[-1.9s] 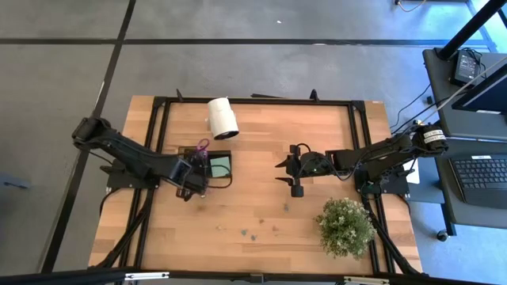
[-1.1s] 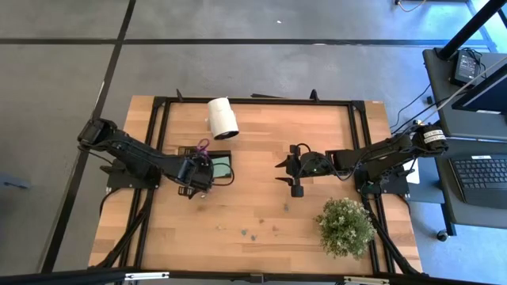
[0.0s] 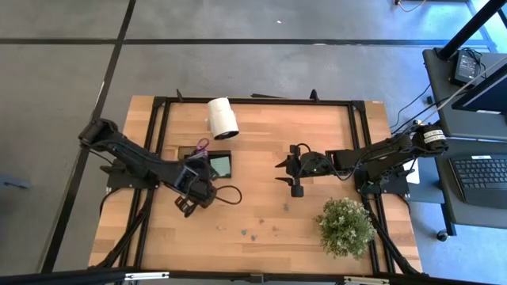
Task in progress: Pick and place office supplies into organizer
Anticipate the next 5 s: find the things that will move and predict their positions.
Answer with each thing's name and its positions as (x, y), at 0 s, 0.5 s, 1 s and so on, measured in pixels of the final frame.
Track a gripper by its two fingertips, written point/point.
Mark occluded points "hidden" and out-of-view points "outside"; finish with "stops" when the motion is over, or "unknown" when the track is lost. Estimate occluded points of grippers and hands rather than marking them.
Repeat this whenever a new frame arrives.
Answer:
robot's left gripper: (208, 189)/(204, 193) (206, 196)/(202, 199) (204, 195)/(199, 197) (202, 195)/(199, 197) (202, 195)/(199, 197) (202, 193)/(200, 195) (201, 176)/(200, 179) (194, 167)/(194, 170) stops

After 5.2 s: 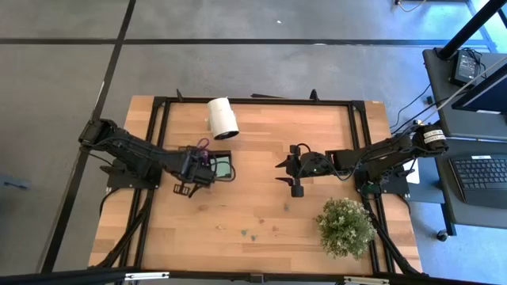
robot's left gripper: (192, 167)/(190, 172) (200, 177)/(198, 182) (211, 190)/(205, 193) (211, 190)/(206, 190) (211, 191)/(206, 190) (214, 192)/(208, 191) (213, 192)/(208, 191) (215, 189)/(209, 189) (215, 193)/(206, 191) (214, 194)/(206, 193) (211, 191)/(203, 190)

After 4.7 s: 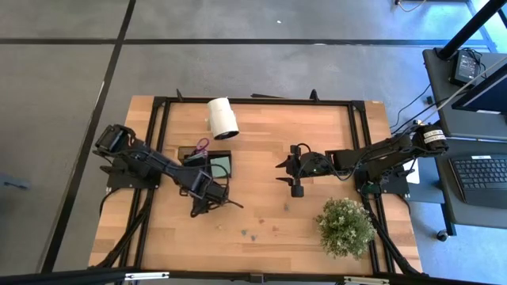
robot's left gripper: (214, 193)/(205, 192) (213, 192)/(205, 190) (213, 192)/(205, 191) (213, 193)/(206, 191) (212, 193)/(207, 191) (211, 193)/(207, 192) (209, 191)/(207, 192) (207, 189)/(207, 192) (207, 184)/(207, 187) (200, 168)/(201, 170) (198, 165)/(199, 167)

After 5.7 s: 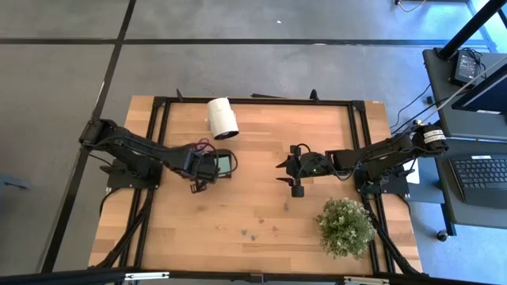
robot's left gripper: (198, 165)/(199, 170) (214, 182)/(213, 187) (222, 209)/(220, 217) (219, 227)/(218, 234) (217, 224)/(217, 232) (219, 221)/(219, 230) (220, 222)/(219, 231) (219, 223)/(219, 233) (219, 224)/(218, 232) (219, 225)/(219, 230) (220, 224)/(220, 227)

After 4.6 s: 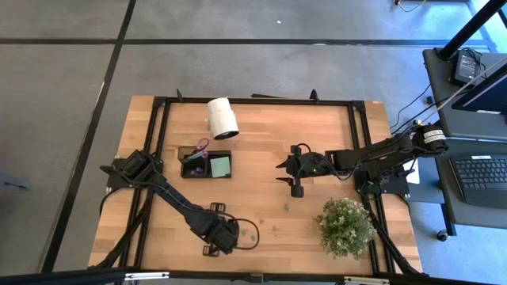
robot's left gripper: (219, 225)/(219, 230) (220, 225)/(220, 227) (213, 212)/(213, 214) (197, 181)/(197, 184) (192, 174)/(193, 176) (189, 167)/(190, 169) (189, 164)/(190, 167) (188, 164)/(190, 169) (199, 170)/(199, 175) (234, 200)/(232, 207) (237, 209)/(237, 217)

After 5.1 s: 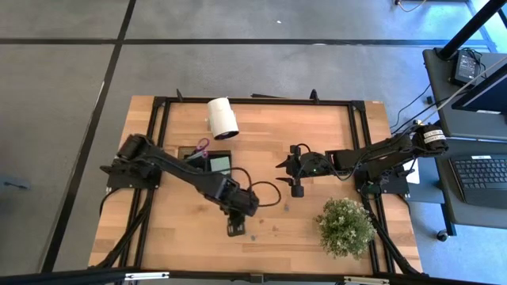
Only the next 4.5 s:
robot's left gripper: (239, 212)/(240, 220) (246, 225)/(248, 232) (239, 223)/(243, 229) (240, 227)/(244, 234) (241, 231)/(244, 237) (241, 229)/(245, 234) (242, 228)/(244, 231) (237, 221)/(239, 224) (230, 210)/(231, 213) (213, 197)/(213, 201)

